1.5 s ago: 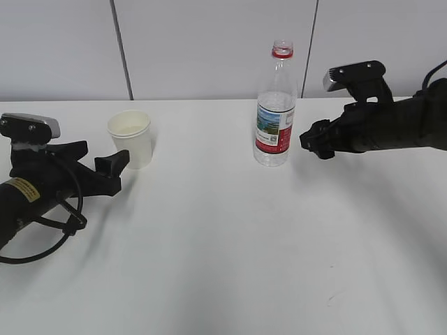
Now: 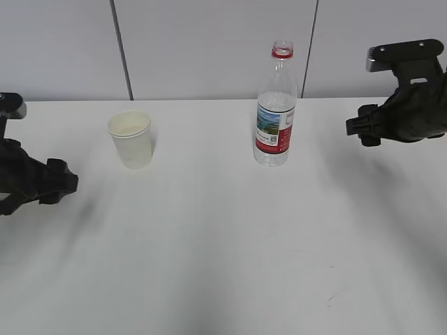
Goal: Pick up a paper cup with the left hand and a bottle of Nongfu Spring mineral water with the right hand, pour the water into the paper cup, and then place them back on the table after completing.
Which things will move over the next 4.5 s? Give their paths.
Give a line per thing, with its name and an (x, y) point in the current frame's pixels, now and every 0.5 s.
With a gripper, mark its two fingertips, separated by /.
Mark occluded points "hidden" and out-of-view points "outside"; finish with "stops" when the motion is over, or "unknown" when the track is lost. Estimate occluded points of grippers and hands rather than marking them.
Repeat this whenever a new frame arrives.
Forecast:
robot's left gripper: (32, 179)/(67, 181) outside/(28, 194) outside/(8, 213) outside/(9, 207) outside outside outside stops
robot's right gripper: (361, 131)/(397, 125) (368, 164)/(408, 160) (398, 195)/(444, 191) (390, 193)/(435, 190) (405, 159)/(443, 160) outside outside stops

